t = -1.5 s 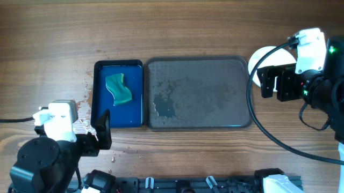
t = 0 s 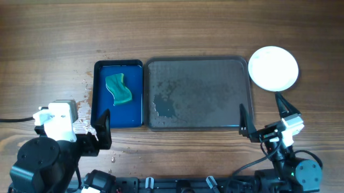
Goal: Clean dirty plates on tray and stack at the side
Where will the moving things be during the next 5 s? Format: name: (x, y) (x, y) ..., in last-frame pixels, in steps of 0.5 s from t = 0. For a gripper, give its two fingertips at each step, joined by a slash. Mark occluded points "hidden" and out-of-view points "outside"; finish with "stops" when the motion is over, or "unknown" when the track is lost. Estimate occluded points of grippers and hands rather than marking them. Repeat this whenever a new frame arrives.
robot's left gripper: (69, 110)/(107, 110) (69, 110)/(107, 110) (69, 110)/(107, 110) (69, 110)/(107, 110) (68, 104)/(107, 105) (70, 93)/(105, 95) (86, 93)/(115, 97) (96, 96)/(123, 99) (103, 103)/(127, 104) stops
robot's right gripper: (242, 104)/(274, 92) (234, 103)/(263, 92) (232, 105)/(257, 97) stops

